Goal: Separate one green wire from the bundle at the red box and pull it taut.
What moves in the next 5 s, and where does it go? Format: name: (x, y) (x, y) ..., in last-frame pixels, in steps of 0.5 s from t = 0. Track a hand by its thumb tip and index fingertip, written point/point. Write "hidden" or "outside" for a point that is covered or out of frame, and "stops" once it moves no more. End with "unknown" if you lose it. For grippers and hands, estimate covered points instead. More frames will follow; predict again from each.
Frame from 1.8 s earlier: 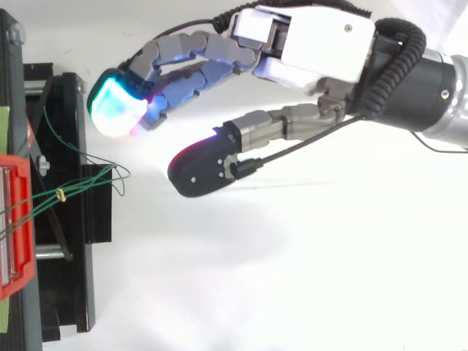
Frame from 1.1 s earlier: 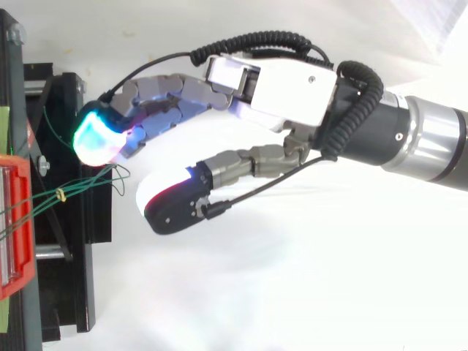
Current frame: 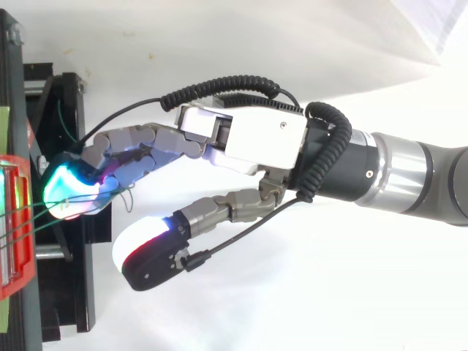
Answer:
green wire bundle: (72, 199) (78, 202) (85, 205) (92, 208) (107, 205) (102, 195) (120, 170) (113, 155) (114, 121) (117, 126) (116, 133)
robot hand: (120, 265)/(61, 214) (119, 259)/(73, 219) (118, 253)/(86, 223) (118, 247)/(99, 227) (126, 239)/(113, 230) (112, 216)/(107, 215) (146, 221)/(132, 191) (124, 143)/(132, 173) (129, 101)/(133, 127) (138, 120)/(130, 130) (140, 134)/(131, 136)

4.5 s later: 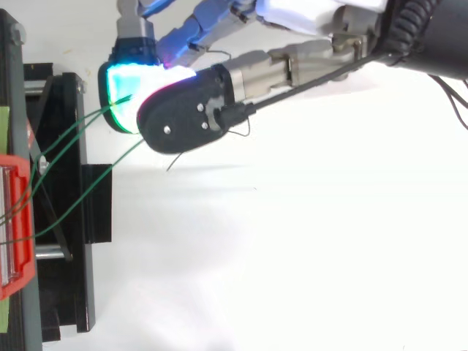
green wire bundle: (117, 126) (116, 133) (116, 139) (114, 144) (114, 152) (119, 182) (121, 200) (122, 212) (123, 214) stops
robot hand: (138, 120)/(130, 130) (140, 134)/(131, 136) (142, 147)/(132, 143) (129, 127)/(131, 149) (126, 133)/(130, 152) (138, 178)/(131, 169) (142, 200)/(135, 196) (145, 212)/(139, 218) (147, 213)/(141, 219) (149, 213)/(143, 220) (148, 217)/(140, 222)

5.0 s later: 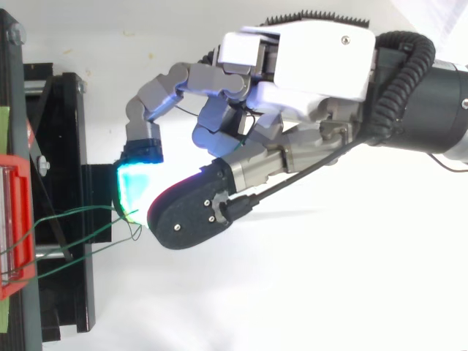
green wire bundle: (124, 215) (119, 218) (115, 222) (114, 223) (118, 225) (123, 227) (125, 228) stops
robot hand: (148, 217)/(140, 222) (136, 223)/(133, 229) (126, 233)/(127, 235) (123, 239)/(128, 239) (131, 244)/(137, 242) (143, 249)/(149, 245) (149, 252)/(155, 245) (153, 254)/(159, 247) stops

